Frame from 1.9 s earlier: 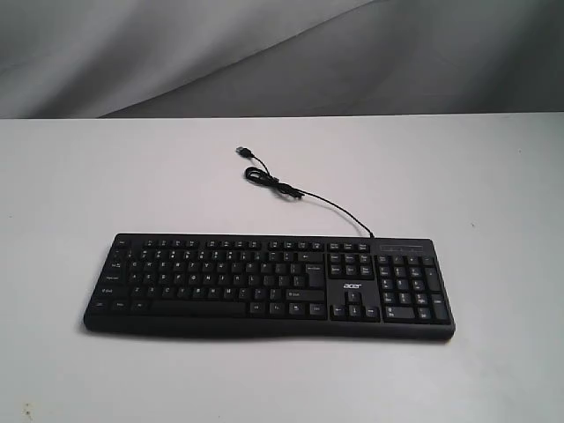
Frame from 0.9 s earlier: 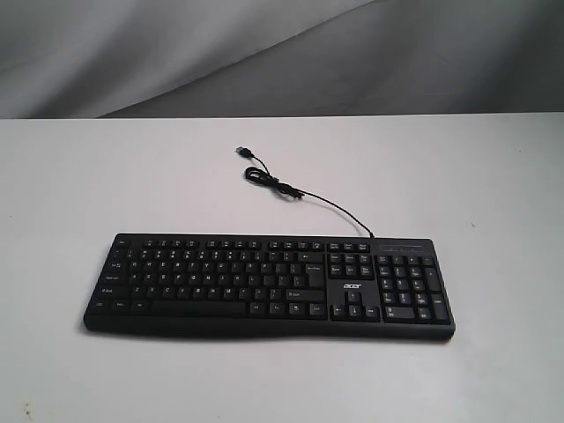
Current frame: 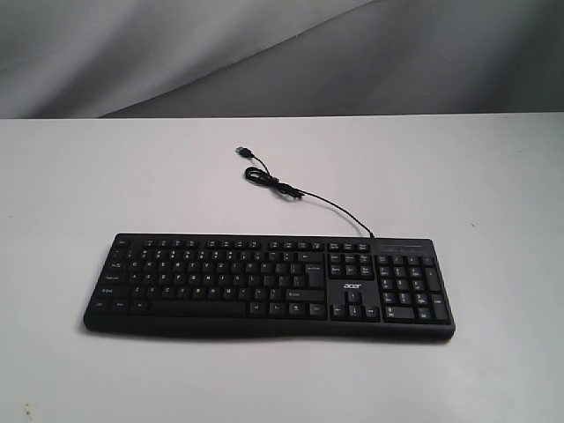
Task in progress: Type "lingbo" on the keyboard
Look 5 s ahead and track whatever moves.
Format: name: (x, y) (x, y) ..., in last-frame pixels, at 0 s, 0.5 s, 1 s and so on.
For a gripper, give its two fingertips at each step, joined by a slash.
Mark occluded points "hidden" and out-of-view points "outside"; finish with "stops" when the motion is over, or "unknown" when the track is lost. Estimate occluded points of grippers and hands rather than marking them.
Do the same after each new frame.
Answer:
robot's right gripper: outside (388, 171)/(388, 171) (241, 237)/(241, 237) (247, 265)/(247, 265) (250, 270)/(250, 270) (248, 272)/(248, 272) (247, 272)/(247, 272) (244, 279)/(244, 279) stops

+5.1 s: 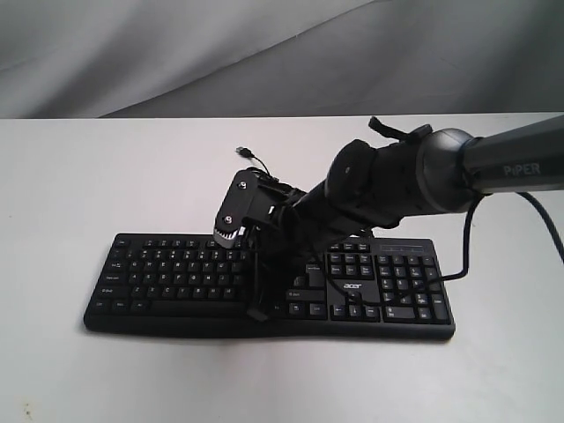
robot's right gripper: (247, 273)/(247, 273) (232, 256)/(232, 256) (234, 259)/(234, 259) (228, 260)/(228, 260) (230, 264)/(230, 264) (231, 264)/(231, 264) (230, 261)/(230, 261) (207, 279)/(207, 279) (205, 288)/(205, 288) (207, 291)/(207, 291) (192, 268)/(192, 268)

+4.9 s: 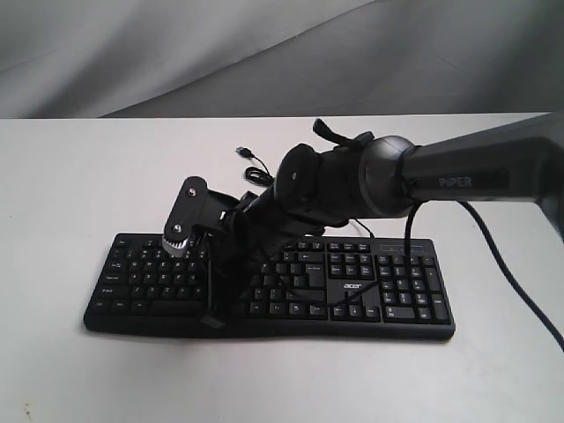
robot's right gripper: (202, 279)/(202, 279) (188, 273)/(188, 273) (190, 270)/(190, 270) (185, 270)/(185, 270) (186, 276)/(186, 276) (186, 279)/(186, 279) (191, 276)/(191, 276) (190, 287)/(190, 287) (191, 290)/(191, 290) (201, 268)/(201, 268) (246, 249)/(246, 249)

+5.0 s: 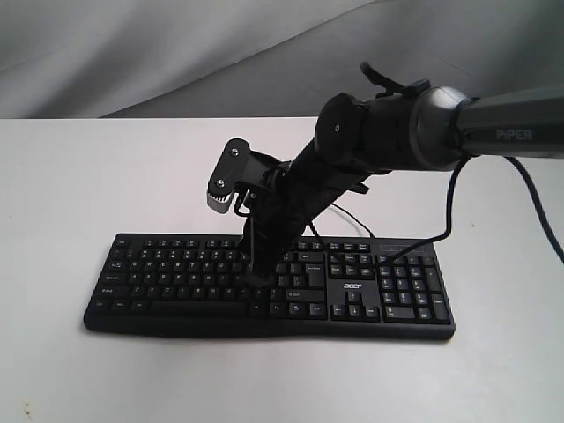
robot's right gripper: (245, 249)/(245, 249) (241, 256)/(241, 256) (243, 259)/(243, 259) (244, 260)/(244, 260) (245, 260)/(245, 260) (245, 260)/(245, 260) (247, 264)/(247, 264) (242, 245)/(242, 245) (268, 83)/(268, 83) outside outside

